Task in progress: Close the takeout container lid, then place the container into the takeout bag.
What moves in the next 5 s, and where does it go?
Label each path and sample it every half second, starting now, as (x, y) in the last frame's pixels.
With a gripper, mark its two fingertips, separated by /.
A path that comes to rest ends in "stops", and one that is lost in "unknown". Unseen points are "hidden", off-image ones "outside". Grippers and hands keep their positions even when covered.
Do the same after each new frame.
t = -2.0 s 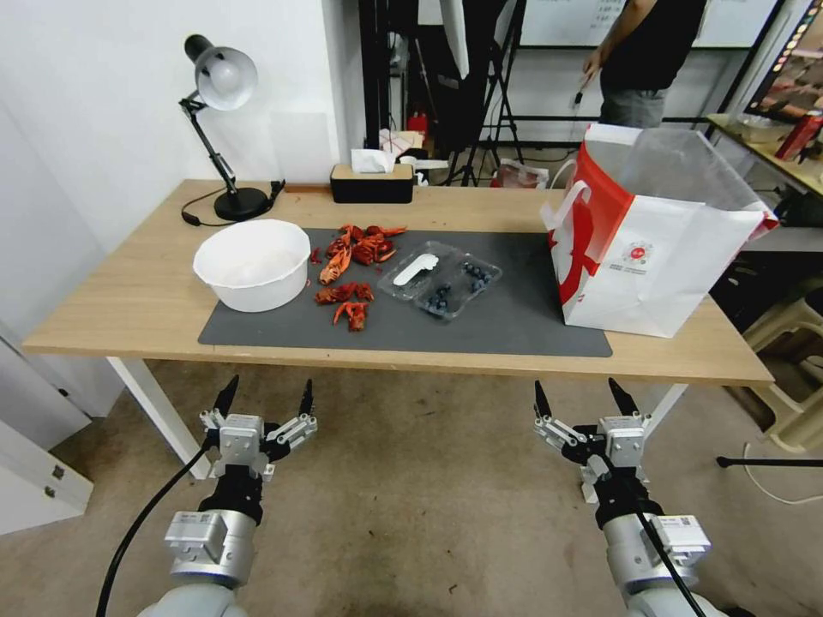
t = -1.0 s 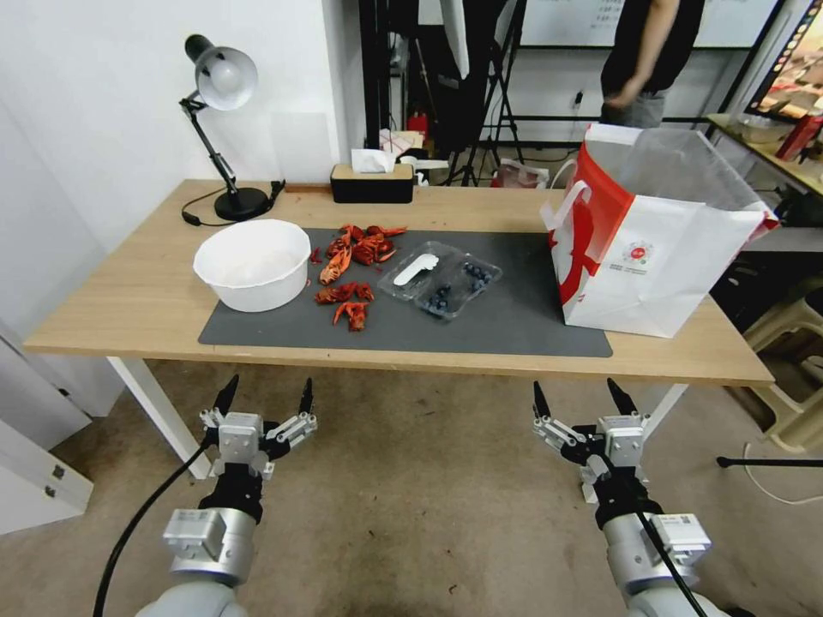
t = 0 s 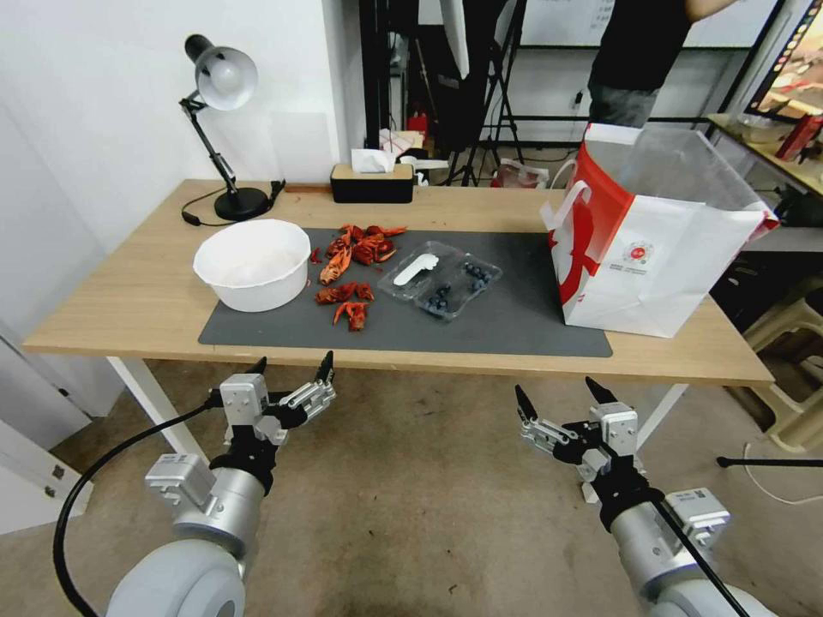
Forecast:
clear plastic clamshell container with blueberries: (440, 279) (440, 279) (440, 279) (440, 279) (440, 279) (440, 279) (440, 279) (440, 279) (441, 280) (447, 283) (456, 282)
robot's left gripper: (269, 360)/(332, 354) (268, 362)/(331, 357) (266, 369)/(328, 362) (262, 375)/(323, 367) (263, 378)/(323, 370) (260, 380)/(321, 371) (265, 382)/(326, 374) stops
robot's right gripper: (586, 379)/(518, 388) (561, 354)/(502, 363) (530, 318)/(483, 315) (514, 302)/(464, 294) (507, 295)/(455, 288) (508, 281)/(456, 276) (509, 304)/(457, 298) (506, 310)/(455, 304) (508, 316)/(458, 310) (525, 320)/(474, 316) (542, 315)/(490, 312)

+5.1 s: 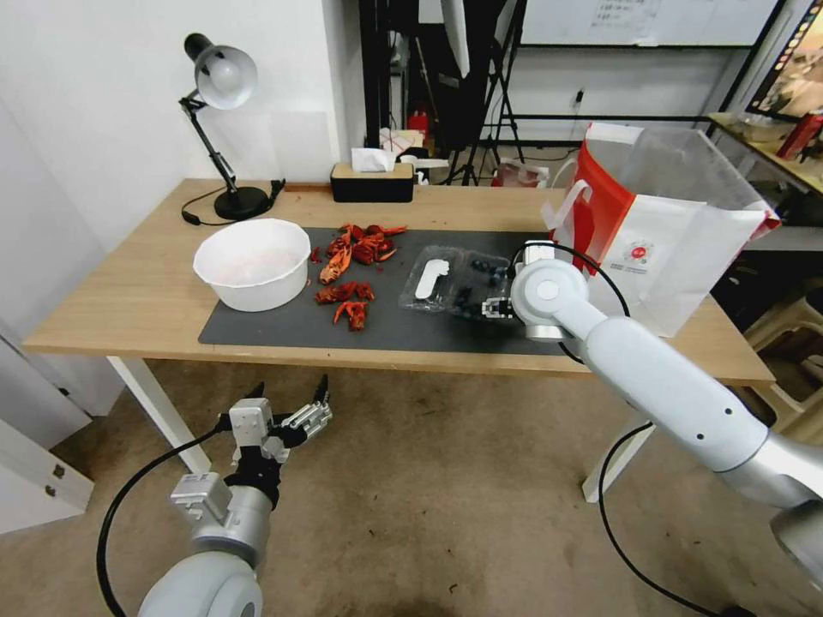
robot's left gripper: (266, 385)/(326, 377) (264, 385)/(324, 377) (263, 386)/(323, 377) (260, 385)/(320, 377) (260, 382)/(321, 374) (264, 384)/(323, 376) (268, 386)/(327, 379) (271, 384)/(329, 377) (282, 362)/(331, 343) (364, 334)/(396, 304) (419, 323)/(451, 288)
robot's right gripper: (545, 312)/(493, 310) (551, 297)/(499, 298) (553, 286)/(502, 290) (527, 264)/(477, 259) (532, 240)/(482, 245) (580, 286)/(524, 300) (600, 361)/(542, 365) (592, 375)/(534, 380) (586, 369)/(529, 374) (586, 375)/(528, 381) (591, 388)/(531, 395)

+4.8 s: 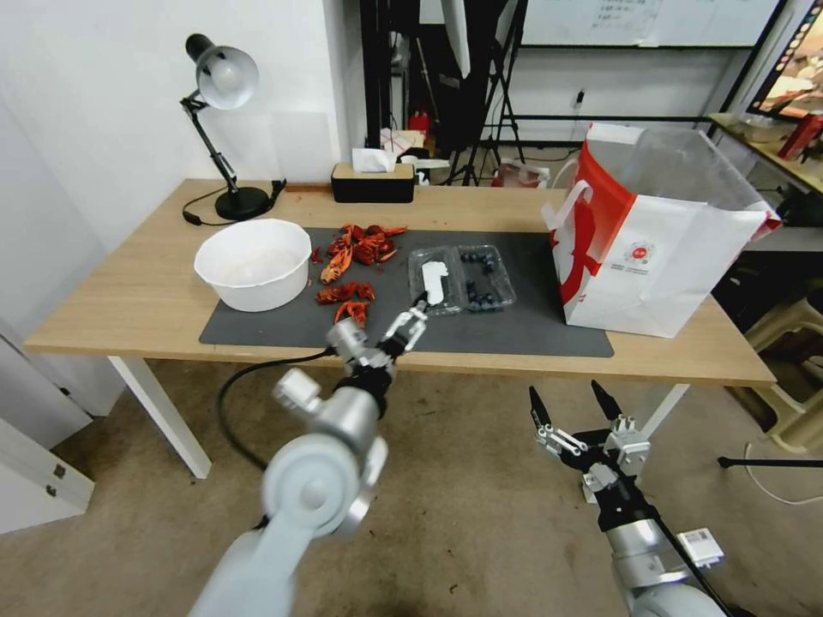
robot's left gripper: (396, 329)/(425, 295) (433, 314)/(466, 280) (445, 324)/(477, 285) (450, 318)/(484, 281) (455, 318)/(489, 281) (460, 316)/(493, 279) (452, 319)/(485, 282) (451, 319)/(482, 282) (447, 316)/(476, 278) (448, 310)/(474, 270) (447, 286)/(474, 248)
robot's right gripper: (591, 381)/(532, 388) (589, 394)/(528, 401) (590, 400)/(530, 406) (589, 401)/(529, 407) (587, 402)/(527, 409) (586, 402)/(527, 409) (585, 402)/(526, 409) (586, 406)/(526, 413) (583, 409)/(523, 416) stops

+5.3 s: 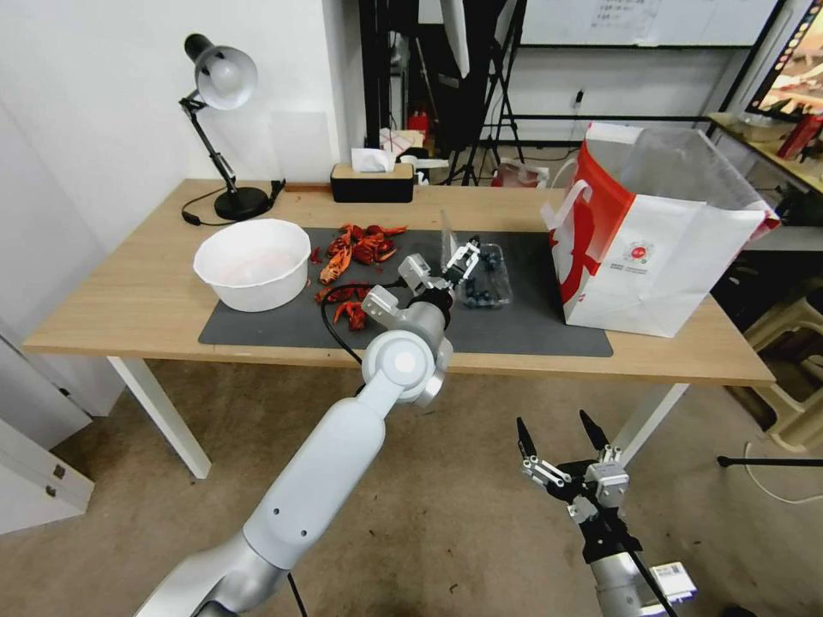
clear plastic clamshell container with blueberries: (472, 267) (484, 266) stops
robot's left gripper: (453, 273)/(481, 237) (472, 256)/(504, 224) (501, 264)/(535, 231) (503, 274)/(521, 257) (505, 279)/(505, 278) (495, 283)/(495, 283) (496, 282)/(497, 282) (492, 281)/(492, 280) stops
robot's right gripper: (580, 412)/(520, 420) (583, 413)/(522, 422) (582, 414)/(520, 423) (580, 408)/(519, 418) (587, 367)/(531, 374) (596, 295)/(570, 273) (564, 266)/(542, 237) (527, 268)/(497, 239) (522, 259)/(483, 237) (537, 265)/(493, 251) (527, 274)/(486, 260)

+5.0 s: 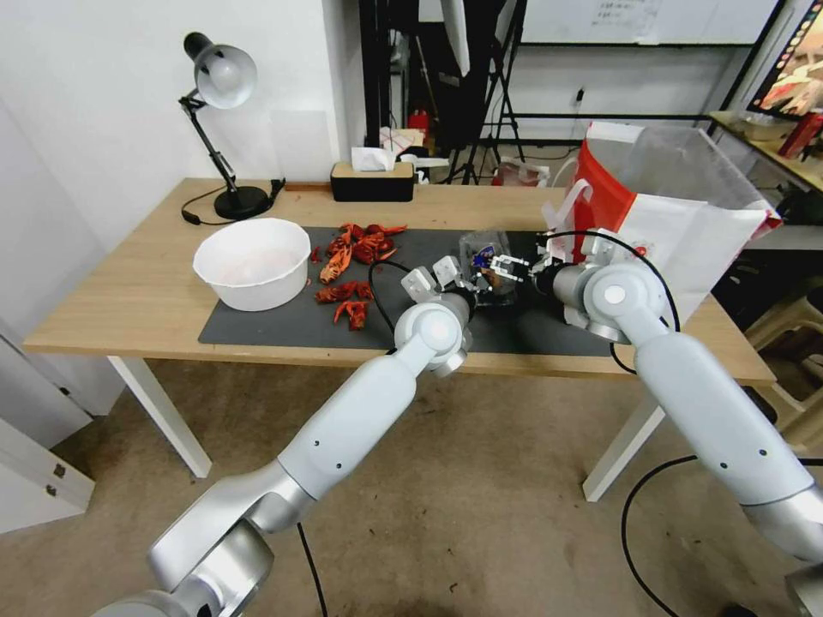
clear plastic clamshell container with blueberries: (487, 269) (487, 267) (483, 267) (479, 266) (481, 267) (484, 268) (483, 269) (481, 269) (478, 269) (484, 260) (489, 251)
robot's left gripper: (487, 277)/(487, 277) (488, 275)/(488, 275) (489, 275)/(489, 275) (489, 276)/(490, 275) (490, 276)/(490, 276) (481, 275)/(481, 274) (449, 276)/(449, 276) (411, 286)/(425, 281) (335, 297)/(379, 300) (314, 325)/(370, 338) (296, 346)/(354, 355)
robot's right gripper: (527, 274)/(486, 260) (520, 279)/(482, 262) (514, 279)/(482, 261) (500, 277)/(487, 268) (497, 271)/(497, 271) (500, 272)/(499, 271) (503, 271)/(503, 271) (500, 271)/(500, 271) (496, 270)/(496, 270) (521, 279)/(520, 278) (515, 266)/(514, 266)

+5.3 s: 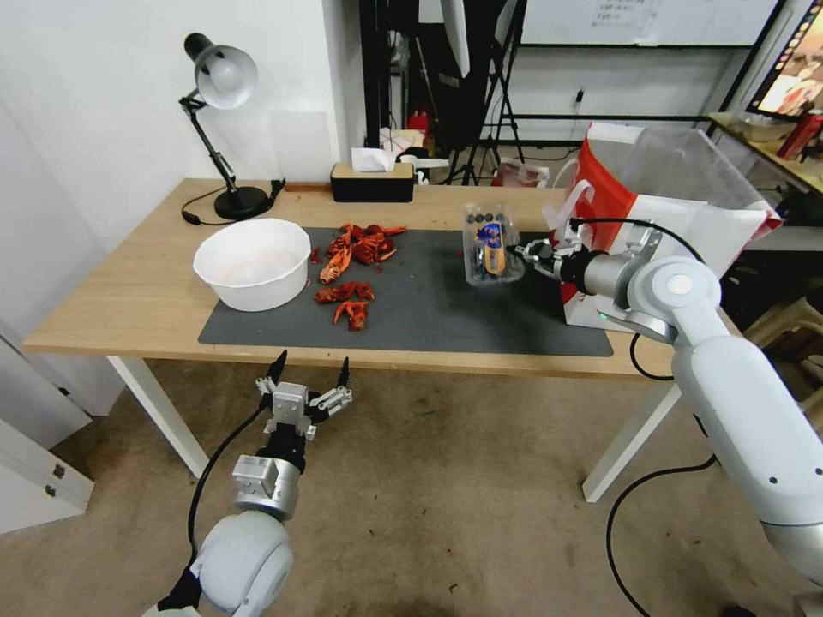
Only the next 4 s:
clear plastic clamshell container with blueberries: (492, 246) (511, 175) (592, 103) (679, 68) (696, 85) (681, 106) (673, 121) (649, 174) hidden
robot's left gripper: (289, 353)/(348, 360) (283, 367)/(343, 370) (288, 374)/(347, 377) stops
robot's right gripper: (511, 247)/(511, 247) (532, 187)/(531, 187) (604, 126)/(604, 126) (708, 80)/(708, 80) (721, 99)/(720, 99) (704, 119)/(704, 119) (693, 131)/(693, 131) (701, 130)/(672, 131) (711, 124)/(642, 127)

